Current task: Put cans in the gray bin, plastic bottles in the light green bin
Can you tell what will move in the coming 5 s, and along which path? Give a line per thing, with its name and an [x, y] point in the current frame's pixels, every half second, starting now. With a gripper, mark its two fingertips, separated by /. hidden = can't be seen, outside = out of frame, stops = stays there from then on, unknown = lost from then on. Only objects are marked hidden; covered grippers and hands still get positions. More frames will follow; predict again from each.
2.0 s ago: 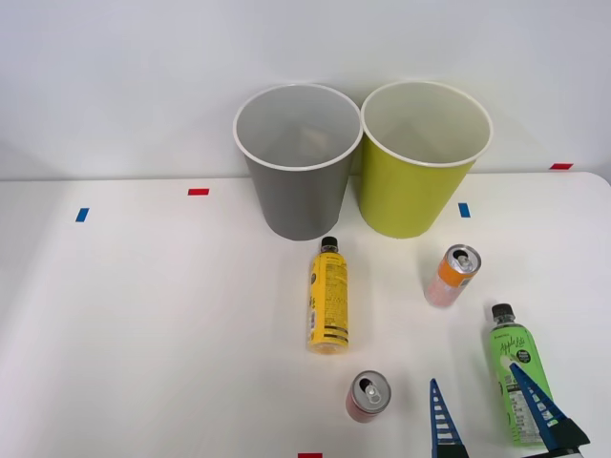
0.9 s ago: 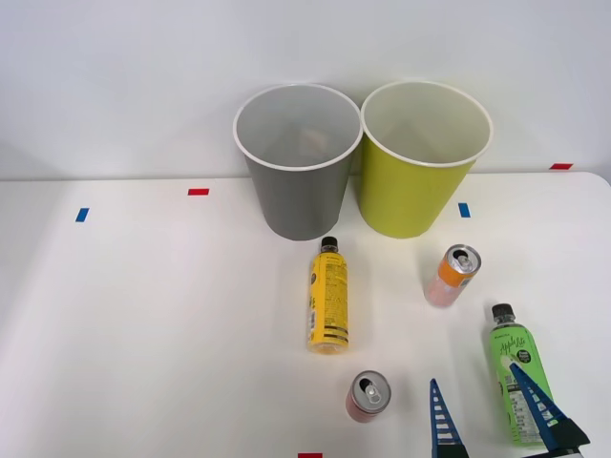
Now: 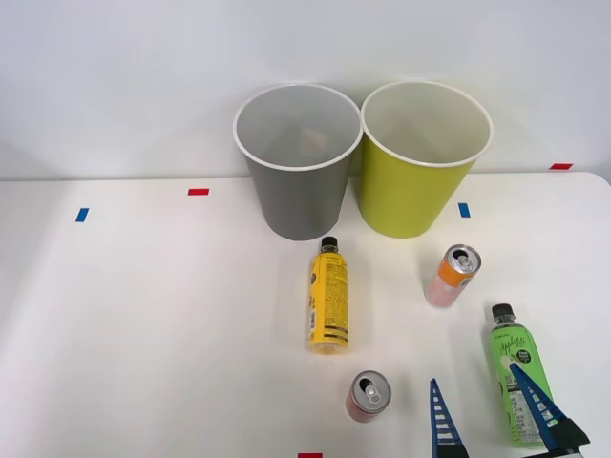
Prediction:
robot's right gripper: [437, 384]/[511, 370] [437, 384]/[511, 370] [437, 384]/[511, 370] [437, 384]/[511, 370] [469, 407]/[548, 400] [521, 437]/[609, 434] [510, 410]/[595, 408] [512, 390]/[594, 389] [523, 403]/[606, 407] [511, 378]/[591, 383] [483, 344]/[556, 347]

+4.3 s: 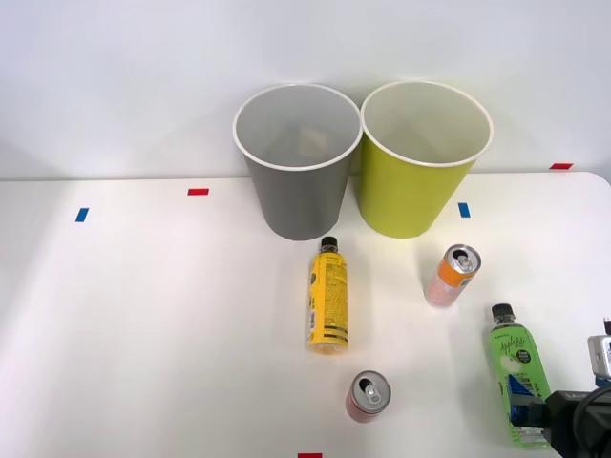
robot's right gripper: [515, 379]/[596, 383] [488, 353]/[563, 357] [487, 346]/[561, 350] [487, 344]/[559, 349] [490, 358]/[564, 366] [486, 354]/[557, 362] [474, 354]/[543, 361] [474, 350]/[541, 357] [472, 350]/[538, 356] [487, 352]/[521, 355] [495, 348]/[508, 347]

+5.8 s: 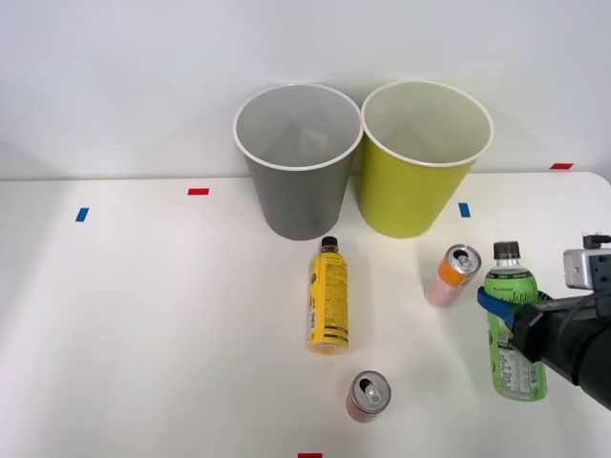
green plastic bottle: [514, 326] [516, 282] [516, 184] [522, 107] [501, 77] [478, 51] [452, 43] [421, 122] hidden hidden hidden
robot's right gripper: [491, 289]/[502, 288] [497, 242]/[508, 240] [509, 136]/[519, 136] [518, 53]/[528, 58] outside/[509, 2] outside outside [426, 5]/[485, 17] [463, 74]/[531, 74] [508, 152]/[587, 142] [540, 244]/outside

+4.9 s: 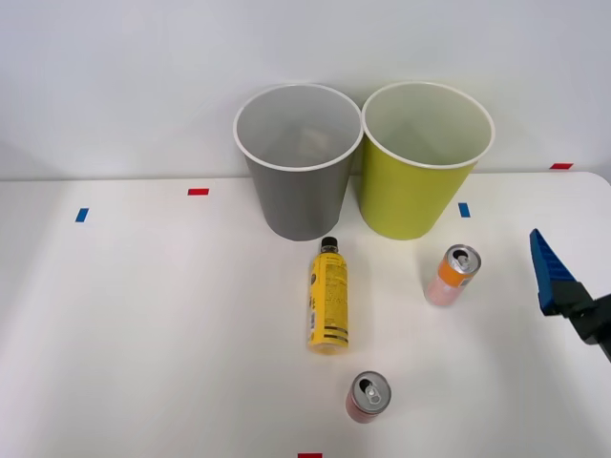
robot's right gripper: [540, 232]/outside [557, 289]/outside [554, 306]/outside [540, 319]/outside [525, 369]/[608, 374] [511, 392]/[585, 394] [502, 412]/[573, 412] [503, 429]/[573, 430] [510, 429]/[582, 430] stops

